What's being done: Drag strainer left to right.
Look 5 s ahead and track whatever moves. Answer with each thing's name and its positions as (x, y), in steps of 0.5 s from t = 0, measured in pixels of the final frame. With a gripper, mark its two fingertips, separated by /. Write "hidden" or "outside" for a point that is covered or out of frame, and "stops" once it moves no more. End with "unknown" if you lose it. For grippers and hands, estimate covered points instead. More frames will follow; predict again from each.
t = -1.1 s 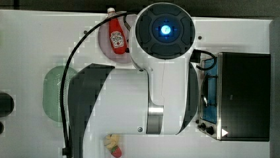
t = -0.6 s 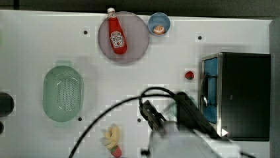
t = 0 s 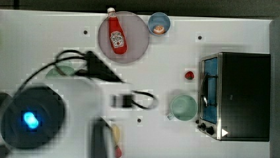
green oval strainer: (63, 93) (63, 93) (63, 93) (63, 93) (63, 93) (67, 93) (80, 92) (92, 93) (106, 93) (119, 93) (134, 93)
gripper: (113, 103)/(91, 81) (64, 113)/(51, 95) (54, 104)/(49, 83) (67, 106)/(67, 88) (79, 104)/(78, 87) (83, 99)/(83, 82) (94, 104)/(95, 86) (104, 102)/(106, 85) (115, 102)/(116, 84) (132, 100)/(133, 83) (145, 99)/(146, 82)

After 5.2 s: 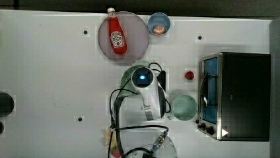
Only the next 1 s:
green oval strainer: (140, 93) (153, 96) (152, 97)
gripper: (150, 100)/(151, 83) (162, 105)/(162, 87) (152, 105)/(146, 87)

